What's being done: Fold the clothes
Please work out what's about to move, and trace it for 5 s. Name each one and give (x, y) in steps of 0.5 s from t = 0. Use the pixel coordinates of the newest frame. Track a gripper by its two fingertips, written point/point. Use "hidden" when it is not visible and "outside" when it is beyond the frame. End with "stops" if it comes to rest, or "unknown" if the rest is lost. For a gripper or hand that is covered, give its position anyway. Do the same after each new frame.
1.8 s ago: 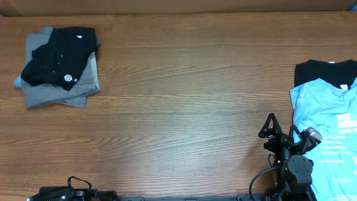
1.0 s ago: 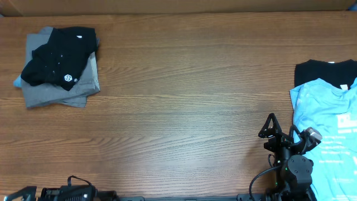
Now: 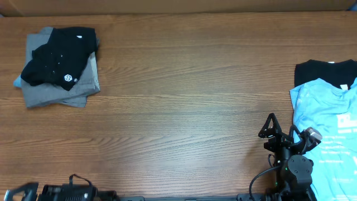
robot's left gripper: (10, 199)/outside (37, 138)/(77, 134) (73, 118)/(103, 111) (92, 123)/(119, 119) (91, 122)/(119, 118) (90, 113)/(121, 114) (83, 96)/(117, 96) (97, 83)/(128, 83) (111, 79)/(139, 81) (111, 76)/(139, 79) (115, 79)/(141, 80)
robot's right gripper: (270, 116)/(291, 127) (270, 116)/(291, 127) (270, 116)/(291, 127) (270, 116)/(291, 127) (270, 115)/(291, 126) (255, 115)/(278, 116) (250, 113)/(275, 114) (243, 90)/(269, 97) (266, 82)/(289, 97) (280, 84)/(303, 101) (292, 83)/(312, 100)

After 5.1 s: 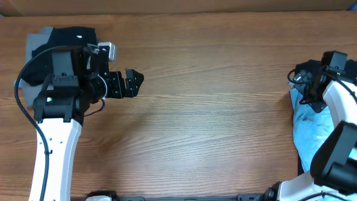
light blue printed t-shirt: (329, 137) (329, 137) (335, 117) (294, 119) (265, 121) (244, 122) (228, 123) stops
black t-shirt: (327, 123) (327, 123) (327, 123) (319, 122) (315, 122) stops
robot's left gripper: (115, 79)/(141, 80) (117, 80)/(142, 80) (114, 67)/(140, 68) (103, 44)/(134, 49) (102, 45)/(133, 49) (84, 38)/(120, 41) (77, 41)/(116, 45) (139, 72)/(164, 78) (136, 94)/(158, 97) (136, 97)/(136, 97) (107, 94)/(118, 91)
robot's right gripper: (293, 86)/(312, 103) (302, 95)/(302, 96) (312, 46)/(312, 46) (218, 58)/(218, 58) (271, 2)/(271, 2) (222, 16)/(226, 15) (202, 34)/(223, 28) (270, 40)/(299, 38) (269, 60)/(299, 61) (271, 62)/(302, 66) (267, 59)/(301, 68)

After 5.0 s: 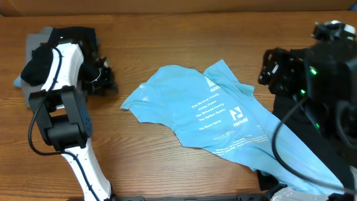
light blue printed t-shirt: (228, 123) (228, 123) (224, 123) (208, 125) (191, 126) (188, 128) stops
black t-shirt: (313, 123) (313, 123) (313, 123) (312, 125) (311, 126) (311, 126) (313, 126) (320, 124) (327, 123) (331, 122) (332, 122)
robot's left gripper: (107, 94)/(118, 91) (125, 91)/(139, 92) (131, 103)/(131, 103) (109, 100)/(109, 100) (58, 116)/(59, 116) (43, 119)/(51, 114) (60, 97)/(71, 93) (79, 91)/(90, 88) (80, 90)/(92, 87) stops
robot's right gripper: (267, 59)/(301, 68) (254, 60)/(288, 69) (255, 59)/(289, 69) (289, 50)/(322, 68) (281, 49)/(310, 63) (277, 77)/(297, 87) (269, 109)/(277, 114) (311, 124)/(312, 124) outside (323, 100)/(329, 108) (313, 137)/(319, 145)

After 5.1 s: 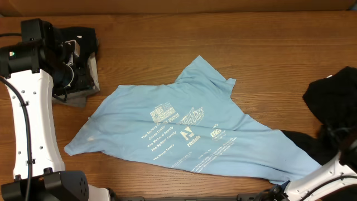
light blue printed t-shirt: (188, 131) (188, 131) (188, 131) (188, 131) (188, 131) (188, 131) (188, 131) (188, 131) (188, 131) (192, 126) (169, 95)
black t-shirt: (332, 122) (334, 121) (334, 121) (335, 120) (336, 119) (338, 118) stops
robot's left gripper: (78, 89)/(94, 86) (78, 89)/(94, 86) (77, 89)/(95, 85) (76, 88)/(95, 84) (76, 88)/(96, 84) (76, 88)/(96, 84) (114, 68)/(134, 72) (163, 54)/(179, 63) (188, 65)/(200, 72) (189, 63)/(189, 63) (120, 4)/(129, 3)
robot's right gripper: (324, 141)/(330, 149) outside (335, 105)/(342, 117) (305, 126)/(313, 136) (341, 155)/(349, 168) outside (305, 59)/(314, 72) (272, 59)/(283, 69) (280, 62)/(293, 71) (282, 64)/(297, 73) (285, 72)/(303, 83)

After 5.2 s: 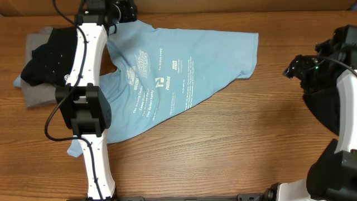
robot's left gripper: (121, 12)/(138, 10) (126, 28)/(142, 29) (129, 49)/(145, 53) (165, 82)/(180, 90) (173, 99)/(186, 108) (177, 110)/(177, 110) (180, 92)/(181, 92) (141, 59)/(153, 65) (187, 77)/(196, 85) (199, 84)/(207, 91) (201, 85)/(209, 92)
robot's right gripper: (281, 75)/(299, 86) (257, 80)/(271, 88) (244, 68)/(259, 76) (254, 64)/(268, 76) (286, 73)/(299, 89) (286, 74)/(299, 91) stops

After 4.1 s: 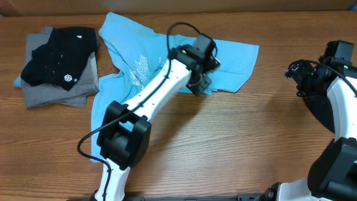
light blue printed t-shirt: (153, 72) (153, 72) (153, 72) (154, 73) (158, 77) (163, 81) (167, 85) (168, 86) (168, 86) (171, 87) (195, 93)
robot's left gripper: (193, 81)/(201, 88) (199, 87)/(207, 93) (201, 87)/(208, 94) (203, 89)/(207, 92) (203, 99)/(203, 99) (236, 118)/(236, 118) (243, 120)/(252, 130) (187, 57)/(202, 67) (95, 37)/(120, 41) (71, 58)/(93, 58) (72, 77)/(94, 75)
robot's right gripper: (285, 75)/(299, 91) (285, 75)/(299, 91) (284, 76)/(299, 92) (284, 77)/(299, 93) (284, 77)/(299, 93) (286, 79)/(301, 94) (278, 88)/(296, 105) (248, 120)/(266, 131) (240, 139)/(252, 147) (266, 128)/(266, 128) (318, 119)/(325, 129)

